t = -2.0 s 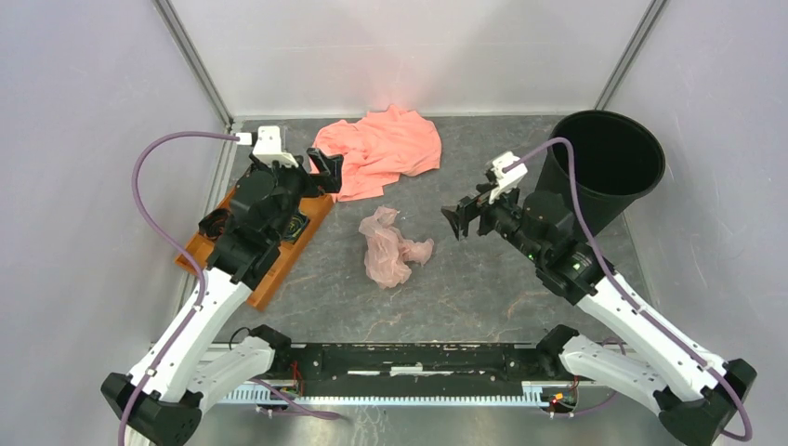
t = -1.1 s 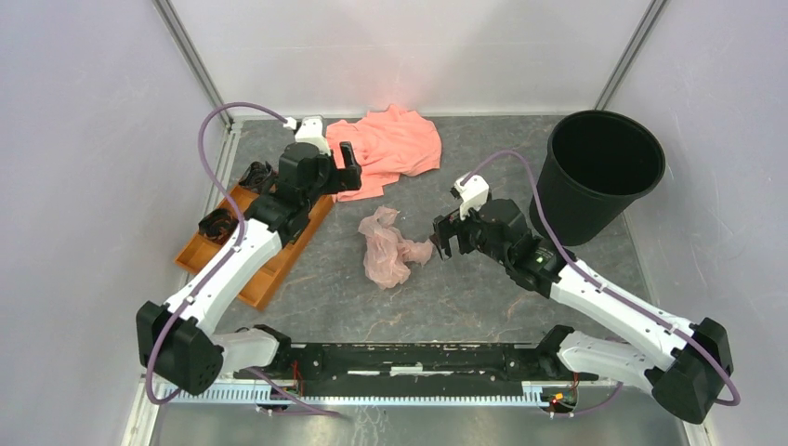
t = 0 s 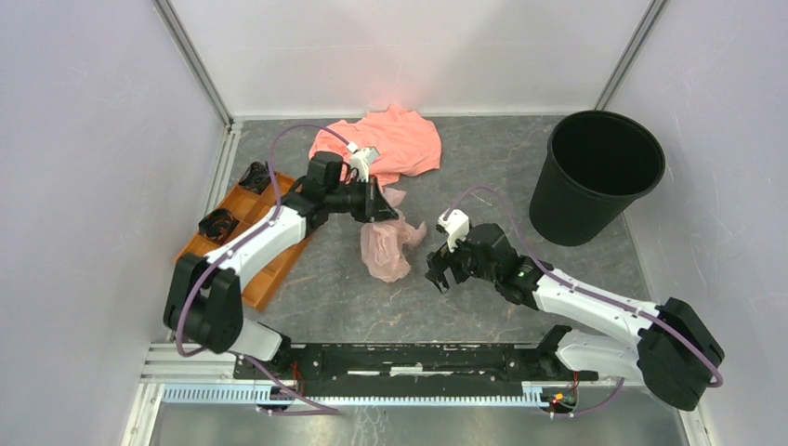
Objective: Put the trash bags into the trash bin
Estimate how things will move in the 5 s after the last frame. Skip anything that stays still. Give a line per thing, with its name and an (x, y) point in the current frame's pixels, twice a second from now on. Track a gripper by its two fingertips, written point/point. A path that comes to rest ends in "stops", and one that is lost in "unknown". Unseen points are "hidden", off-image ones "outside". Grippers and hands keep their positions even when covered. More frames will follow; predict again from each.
translucent pink trash bag: (389, 239) (396, 241) (396, 244) (401, 237) (403, 233) (404, 231) (420, 228) (420, 229) (420, 229) (401, 248) (401, 256)
robot's left gripper: (398, 216)/(398, 216) (410, 218)/(410, 218) (412, 230)/(412, 230) (401, 212)/(401, 212) (364, 185)/(364, 185) (335, 191)/(366, 191) (379, 193)/(400, 205) (407, 233)/(423, 240) (417, 240)/(418, 241) (412, 219)/(412, 219) (416, 224)/(416, 224)
robot's right gripper: (426, 274)/(449, 252) (422, 262)/(444, 235) (422, 254)/(442, 230) (450, 241)/(450, 241) (466, 248)/(466, 248) (464, 252)/(464, 252) (460, 256)/(460, 256) (454, 259)/(454, 259) (452, 259)/(452, 259) (461, 244)/(461, 244) (460, 225)/(465, 222)

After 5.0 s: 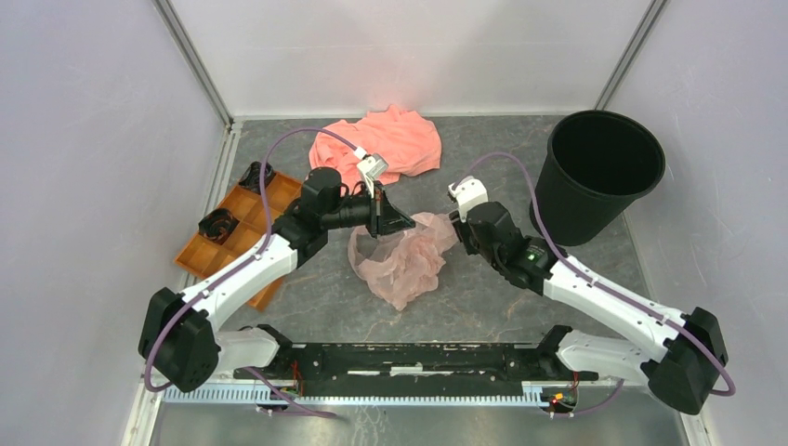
translucent pink trash bag: (401, 256) (401, 256) (401, 258) (401, 260) (404, 262) (408, 261) (409, 262) (415, 260) (415, 254) (412, 238) (409, 199)
robot's left gripper: (415, 223)/(415, 223) (408, 221)/(408, 221) (409, 222)/(409, 222) (415, 228)/(415, 228) (416, 229)/(422, 234) (362, 195)/(393, 200) (356, 225)/(383, 224) (370, 229)/(390, 227) (383, 226)/(387, 226) (364, 191)/(364, 191) (341, 187)/(341, 187)
robot's right gripper: (460, 230)/(471, 224) (428, 239)/(457, 226) (427, 222)/(442, 239) (430, 209)/(438, 229) (437, 219)/(437, 219) (449, 237)/(449, 237) (444, 237)/(444, 237) (445, 237)/(445, 237) (441, 240)/(441, 240) (458, 253)/(458, 253) (456, 254)/(456, 254)

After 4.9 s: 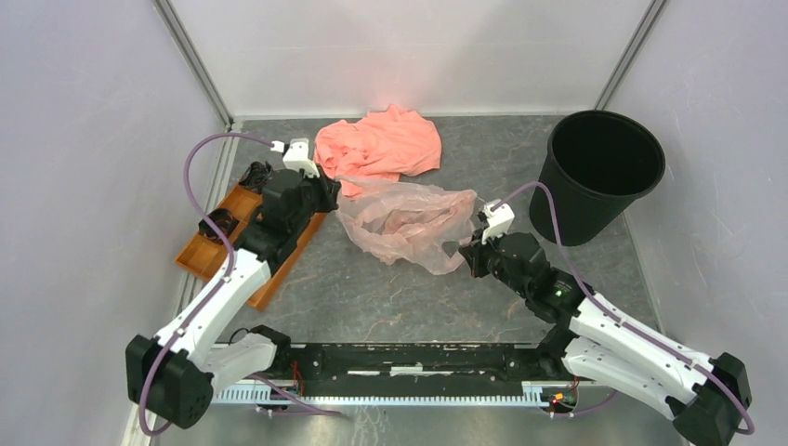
translucent pink trash bag: (408, 223) (414, 126) (400, 155) (397, 232) (401, 237) (415, 164) (402, 197) (393, 198) (390, 175) (395, 233) (379, 176)
robot's left gripper: (339, 183)/(339, 183) (358, 173)/(358, 173) (274, 134)/(274, 134) (349, 253)/(349, 253) (346, 235)/(346, 235) (369, 177)/(369, 177) (366, 178)/(366, 178) (355, 173)/(355, 173) (350, 156)/(350, 156) (344, 179)/(344, 179) (346, 188)/(346, 188)
robot's right gripper: (460, 248)/(460, 248) (447, 215)/(447, 215) (541, 159)/(541, 159) (452, 261)/(452, 261) (446, 243)/(446, 243) (451, 181)/(451, 181) (441, 199)/(441, 199) (438, 178)/(438, 178) (455, 175)/(455, 175) (446, 181)/(446, 181) (445, 199)/(445, 199)

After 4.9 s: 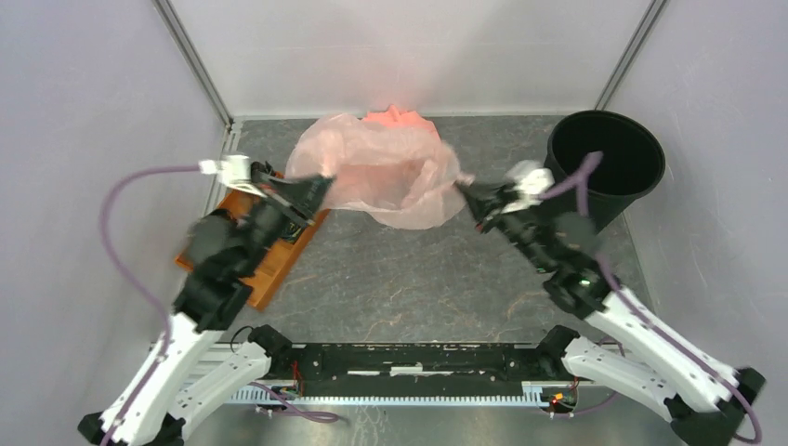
translucent pink trash bag: (379, 170) (377, 226) (374, 190) (368, 231) (371, 247) (389, 182) (371, 205) (387, 253) (410, 254) (416, 248) (416, 246)
robot's left gripper: (338, 172)/(338, 172) (300, 178)/(300, 178) (312, 193)/(312, 193) (237, 191)/(237, 191) (292, 199)/(292, 199) (293, 200)/(293, 200) (276, 190)/(276, 190) (384, 191)/(384, 191) (414, 193)/(414, 193) (418, 206)/(422, 211) (418, 212)/(419, 212)
robot's right gripper: (454, 181)/(454, 181) (450, 190)/(450, 190) (452, 220)/(452, 220) (479, 195)/(479, 195) (459, 220)/(459, 220) (444, 226)/(444, 226) (460, 200)/(460, 200) (432, 226)/(432, 226) (433, 208)/(433, 208) (426, 202)/(426, 202) (422, 201)/(422, 201)

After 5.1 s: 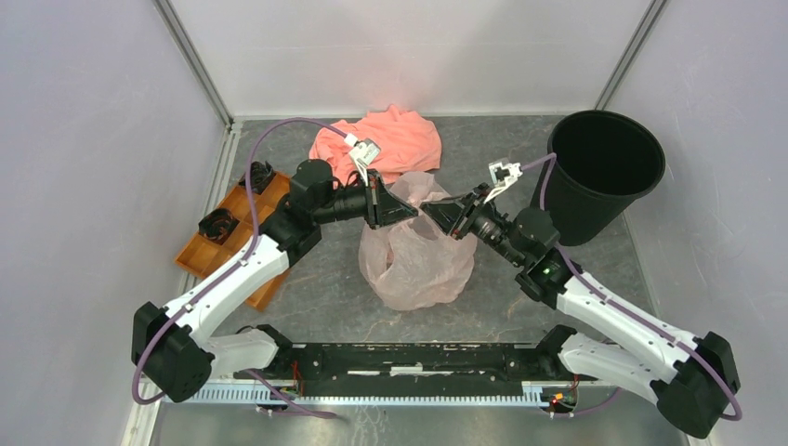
translucent pink trash bag: (416, 245) (406, 234) (400, 235) (400, 235) (400, 235) (394, 231) (387, 229) (372, 221) (337, 218) (291, 203) (231, 134)
black trash bin: (597, 175) (597, 175) (597, 175) (597, 175) (597, 175) (594, 176) (572, 183) (507, 191) (440, 212) (433, 217) (445, 221)
robot's left gripper: (417, 211)/(417, 211) (394, 202)/(394, 202) (390, 200)/(390, 200) (389, 200)/(389, 200) (389, 200)/(389, 200) (382, 194)/(382, 194) (372, 189)/(372, 189) (349, 180)/(349, 180) (311, 178)/(311, 178) (255, 166)/(255, 166) (328, 58)/(328, 58)
robot's right gripper: (422, 203)/(426, 201) (492, 202)/(525, 191) (543, 170)/(577, 160) (548, 183)/(571, 174) (550, 179)/(570, 171) (558, 170)/(563, 168) (513, 186)/(517, 184) (459, 219)/(460, 217) (401, 257)/(402, 256) (386, 255)/(398, 234) (475, 226)/(499, 208)

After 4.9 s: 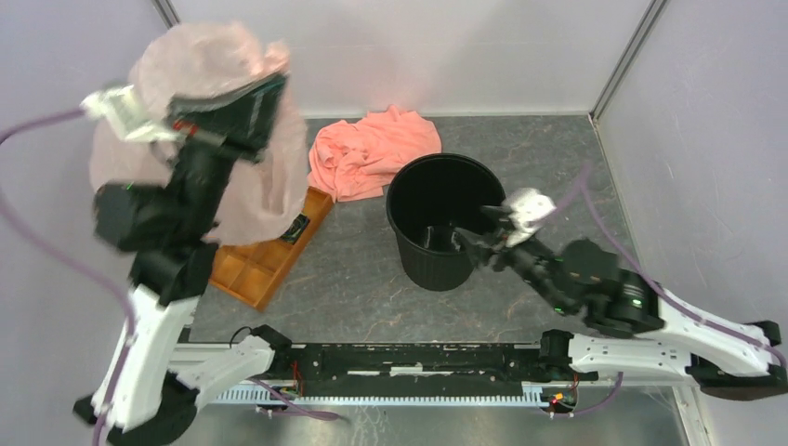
translucent pink trash bag: (203, 136) (447, 123) (512, 152) (476, 176) (444, 166) (443, 184) (441, 174) (425, 181) (390, 179) (401, 206) (416, 209)
robot's left gripper: (289, 70)/(289, 70) (493, 95)/(493, 95) (434, 130)/(434, 130) (408, 162)/(408, 162) (366, 162)/(366, 162) (381, 189)/(381, 189) (372, 182)/(372, 182) (378, 195)/(378, 195) (356, 204)/(356, 204) (386, 203)/(386, 203) (378, 164)/(378, 164)
robot's right gripper: (456, 226)/(480, 206) (519, 220)/(543, 206) (510, 225)/(536, 210) (467, 232)/(491, 217) (447, 205)/(473, 191) (429, 238)/(447, 223) (456, 186)/(496, 162) (473, 169)/(518, 151) (436, 183)/(463, 161) (457, 212)/(463, 202) (462, 207)/(472, 198)

